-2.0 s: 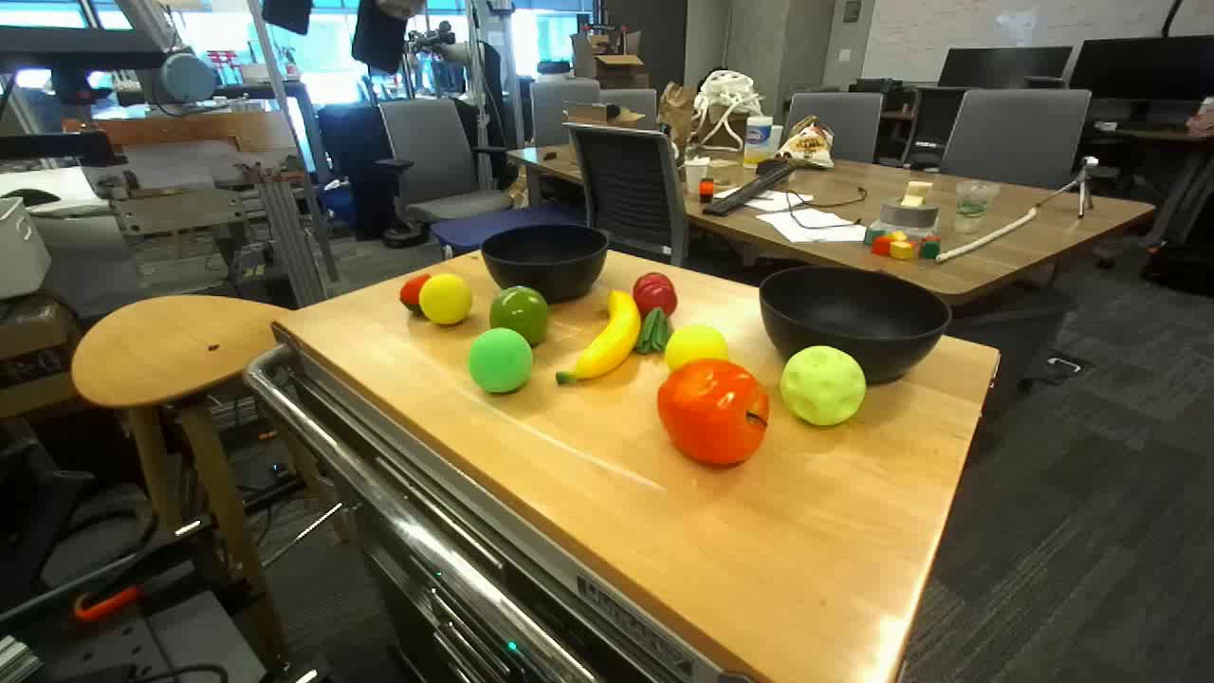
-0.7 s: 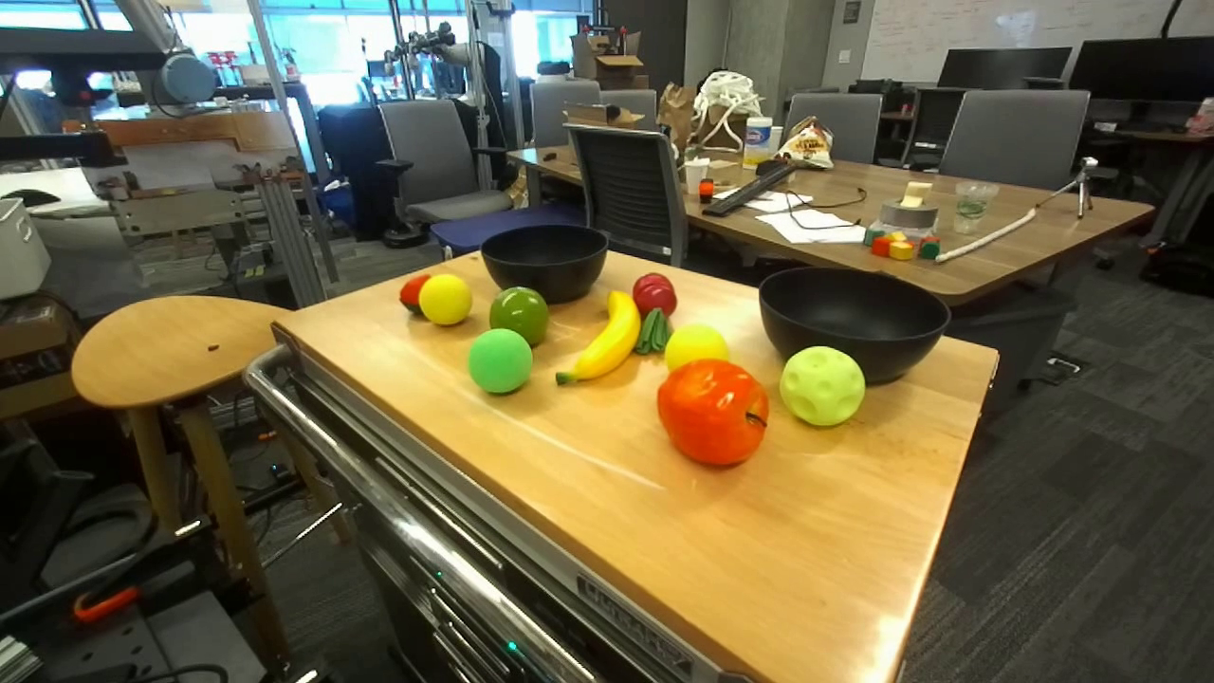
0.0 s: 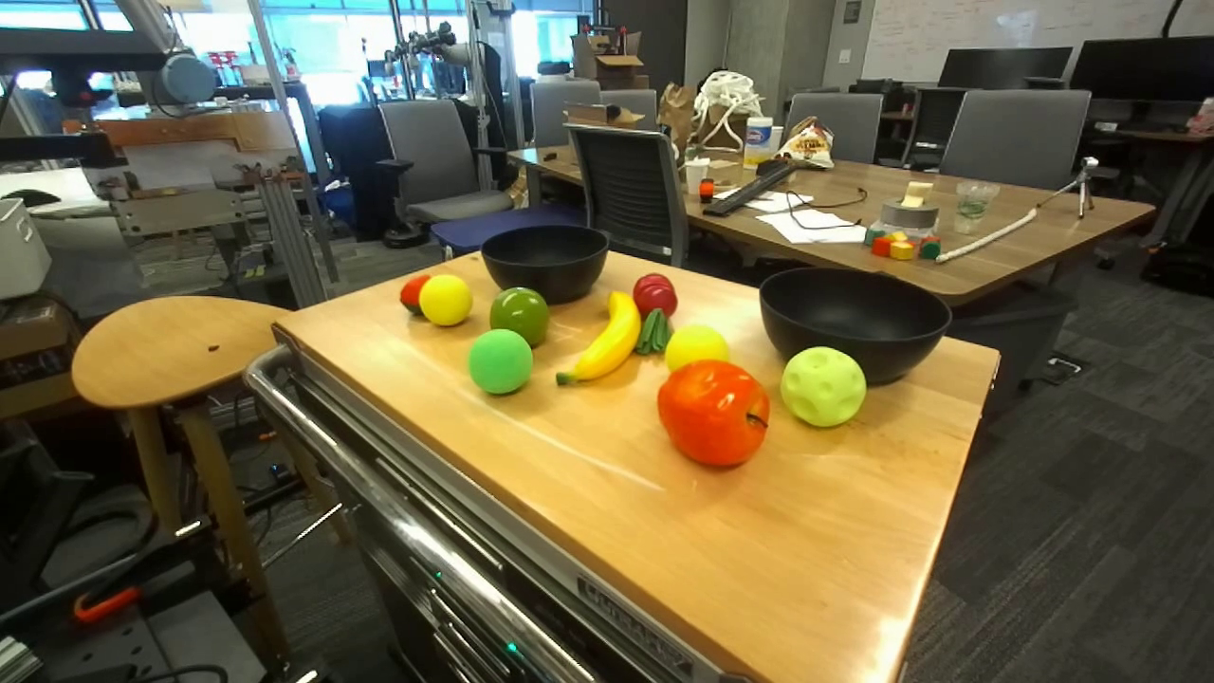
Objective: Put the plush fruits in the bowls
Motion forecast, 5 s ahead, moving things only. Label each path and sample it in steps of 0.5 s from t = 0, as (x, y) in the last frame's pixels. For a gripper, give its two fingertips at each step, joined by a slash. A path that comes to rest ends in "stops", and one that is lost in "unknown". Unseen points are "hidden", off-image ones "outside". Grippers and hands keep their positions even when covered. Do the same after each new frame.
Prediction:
dark green lime: (520, 317) (520, 317) (520, 317) (520, 317) (520, 317) (520, 317) (520, 317) (520, 317) (499, 312) (453, 203) (475, 203)
gripper: outside outside/(479, 23) (555, 105)/(467, 114) (540, 201)/(454, 204) (537, 240)/(453, 239) (543, 271)/(468, 261) (551, 299)/(481, 287) (551, 328)/(487, 313) (533, 326)/(482, 314) (472, 215)/(413, 211) (523, 188)/(469, 193)

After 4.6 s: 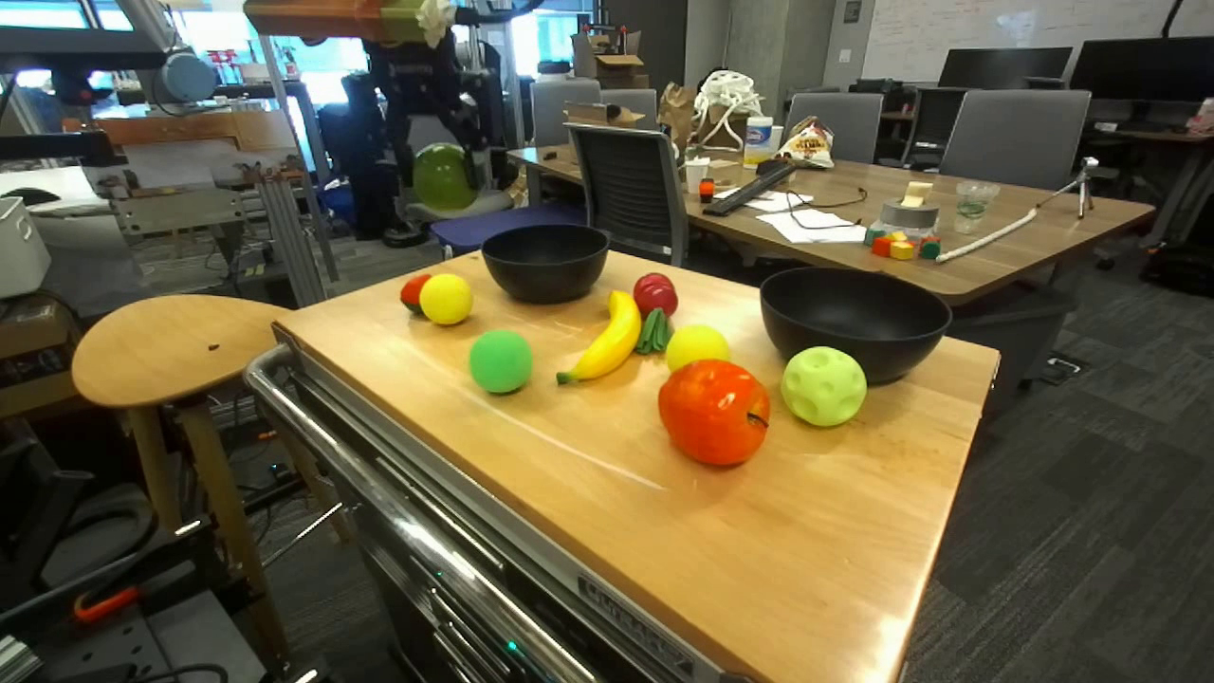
dark green lime: (444, 178) (482, 209) (521, 239) (552, 263) stops
round yellow fruit: (446, 298) (446, 298) (446, 298) (446, 298) (446, 298) (446, 298) (446, 298) (446, 298) (450, 298) (462, 292) (482, 203)
gripper: (477, 188)/(418, 187) (531, 200)/(477, 205) (568, 217)/(518, 224) (584, 211)/(518, 221) (548, 184)/(474, 192) (521, 194)/(443, 194) (501, 265)/(426, 254) (492, 298)/(420, 287) (486, 312)/(425, 307) (485, 310)/(444, 309) (509, 212)/(469, 225)

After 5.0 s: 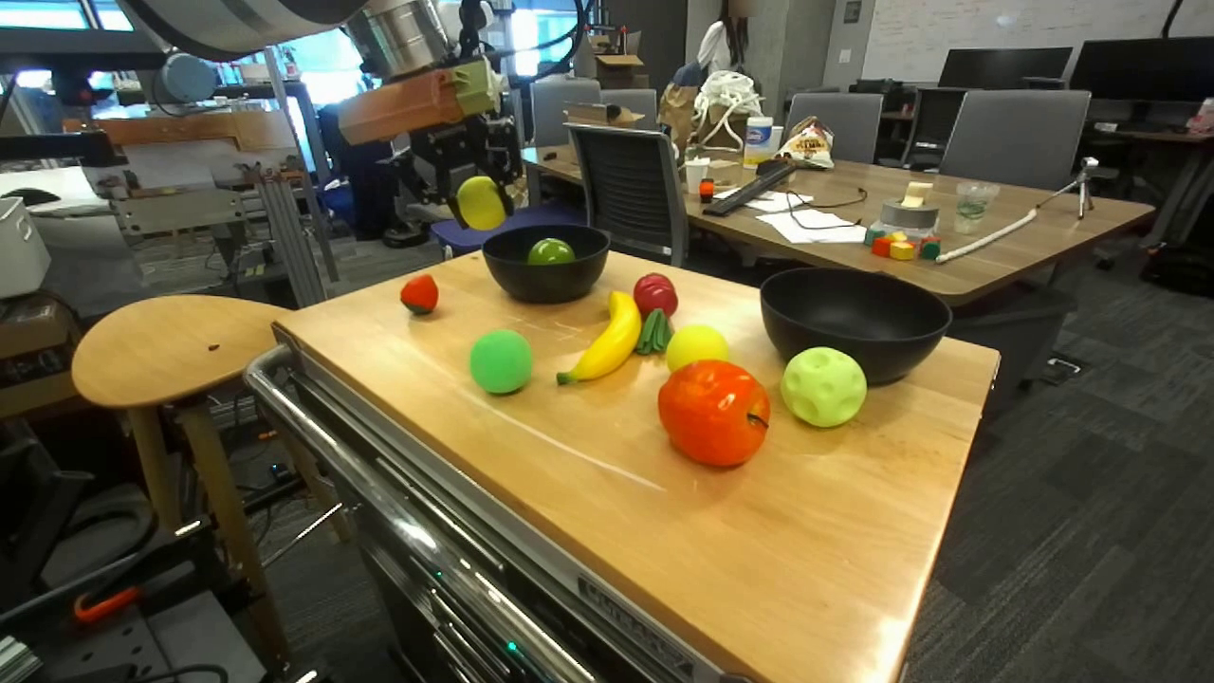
round yellow fruit: (482, 203) (506, 241) (520, 264) stops
gripper: (509, 212)/(469, 225) (538, 233)/(495, 249) (501, 209)/(436, 225) (439, 227)/(368, 232) (446, 259)/(378, 259) (442, 295)/(389, 294) (432, 261)/(417, 260) (476, 153)/(455, 151) (479, 229)/(421, 216) (453, 256)/(388, 243) (440, 289)/(374, 276)

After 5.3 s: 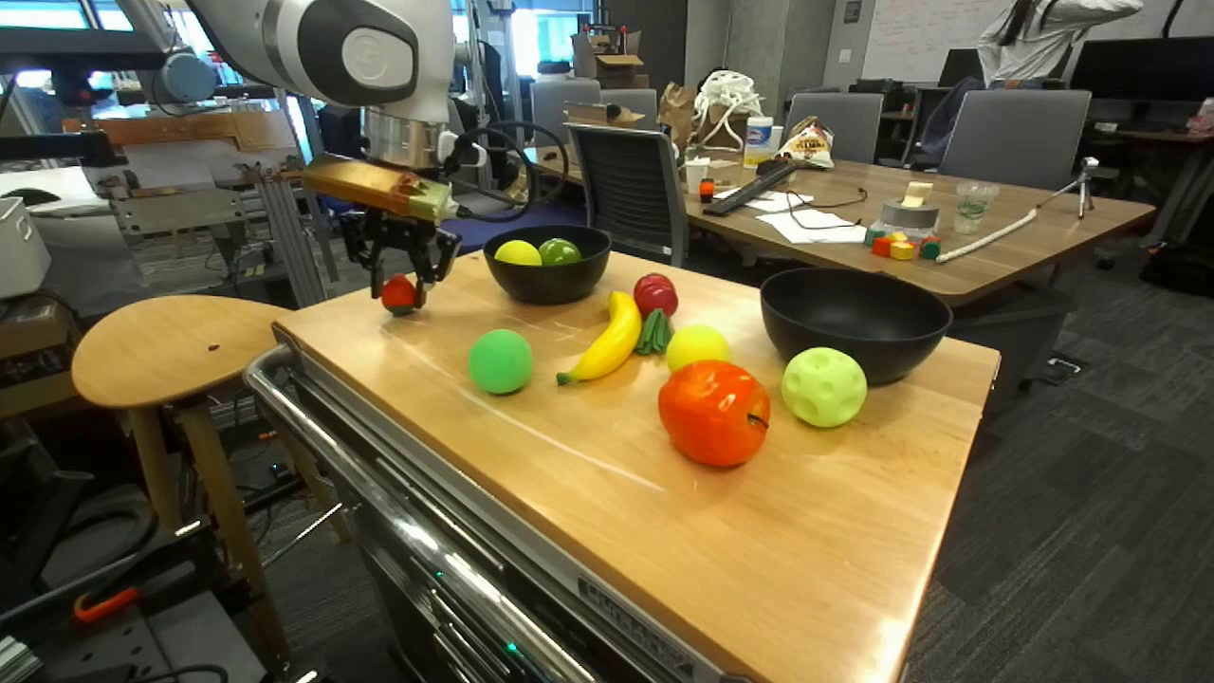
red plush strawberry: (398, 294) (454, 205) (511, 142) (558, 230) (565, 259) (567, 271) stops
gripper: (421, 305)/(379, 296) (443, 245)/(410, 238) (539, 150)/(505, 147) (584, 253)/(552, 251) (603, 230)/(543, 232) (602, 181)/(525, 186) (606, 190)/(528, 198) (612, 205)/(535, 211) (663, 223)/(585, 223) (697, 258)/(623, 256) (700, 286)/(637, 283)

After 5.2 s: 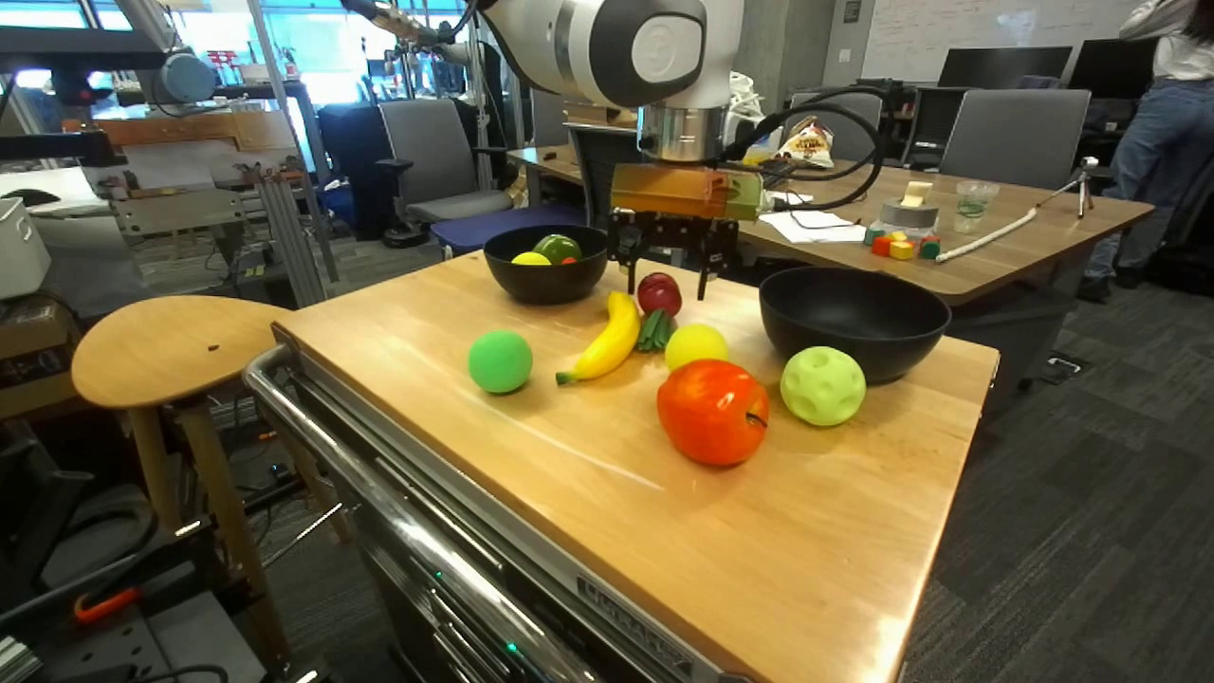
red radish with green leaves: (658, 309) (675, 283) (760, 211) (850, 192) (793, 281) (828, 318) (819, 321) (806, 321) stops
gripper: (698, 298)/(635, 293) (689, 305)/(647, 302) (769, 165)/(717, 170) (919, 221)/(851, 218) (823, 290)/(773, 280) (840, 291)/(754, 272) (748, 231)/(665, 204) (729, 246)/(648, 219) (720, 324)/(643, 293) (727, 352)/(648, 328) (736, 355)/(654, 339)

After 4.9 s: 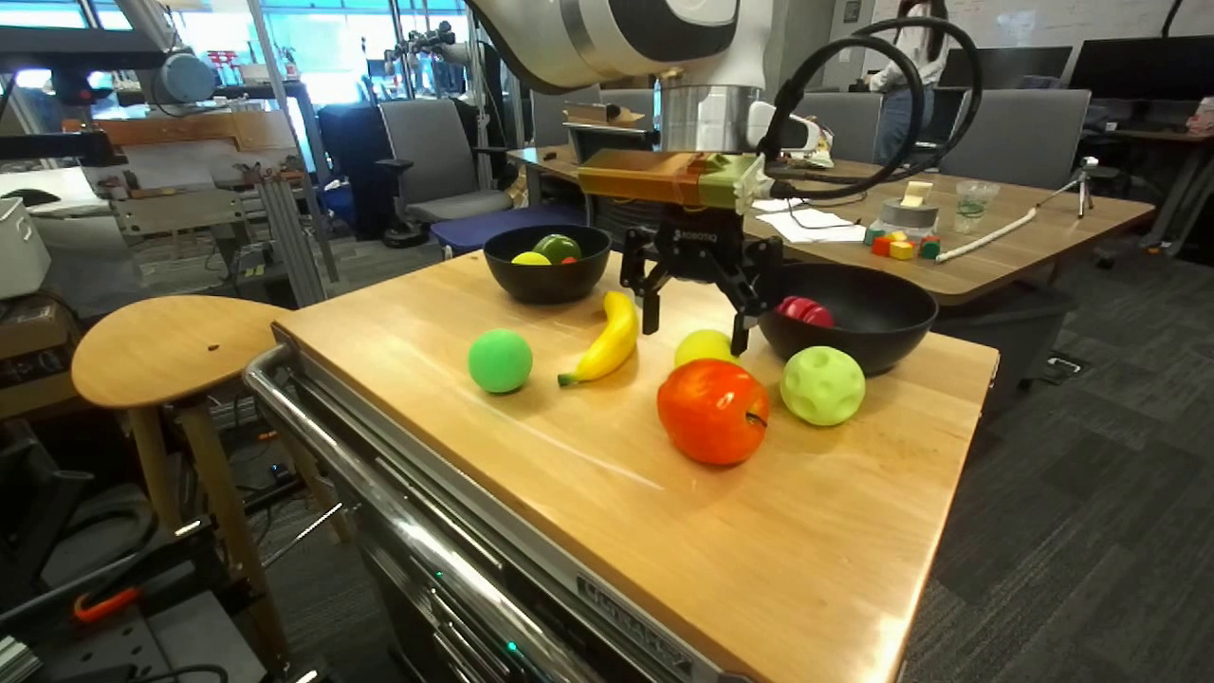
round yellow fruit: (706, 359) (691, 350) (731, 273) (842, 185) (840, 230) (838, 275) (837, 307) stops
light green dimpled fruit: (823, 385) (823, 385) (823, 385) (823, 385) (823, 385) (823, 385) (823, 385) (823, 385) (818, 375) (811, 360) (834, 210)
gripper: (736, 353)/(654, 336) (717, 376)/(659, 363) (753, 273)/(707, 267) (873, 212)/(820, 208) (888, 296)/(823, 285) (922, 252)/(820, 241) (854, 335)/(757, 307) (850, 362)/(754, 330) (858, 391)/(764, 363) (846, 376)/(790, 364) (850, 208)/(818, 209)

